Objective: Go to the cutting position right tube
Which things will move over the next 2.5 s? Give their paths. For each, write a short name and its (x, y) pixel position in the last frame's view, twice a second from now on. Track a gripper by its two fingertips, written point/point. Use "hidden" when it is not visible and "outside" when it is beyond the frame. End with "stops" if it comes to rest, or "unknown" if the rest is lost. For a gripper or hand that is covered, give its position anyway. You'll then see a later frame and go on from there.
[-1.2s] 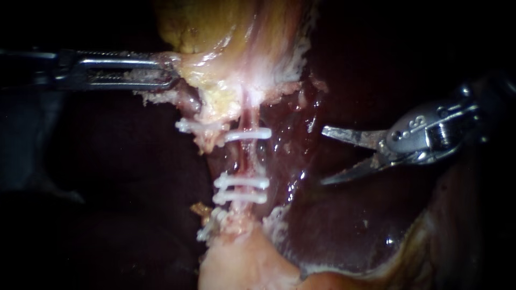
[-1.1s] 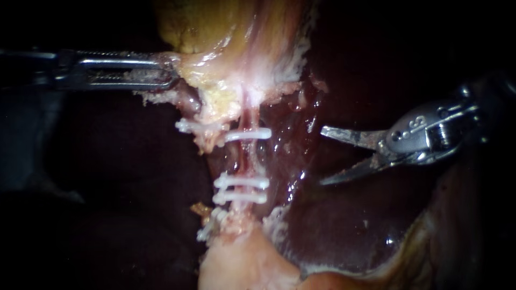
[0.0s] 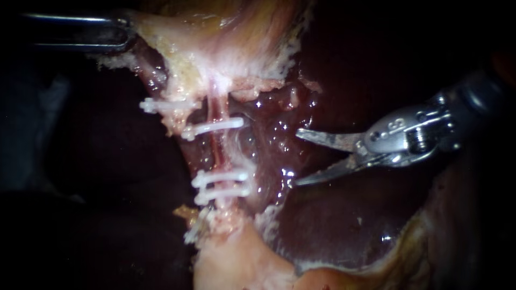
pink tube with white clips: (220, 150) (221, 150) (222, 151) (220, 151) (214, 153) (209, 159)
right gripper: (297, 133)/(294, 183) (257, 131)/(254, 173) (219, 131)/(216, 169) (192, 142)/(189, 183) (169, 144)/(167, 183) (158, 150)/(156, 194)

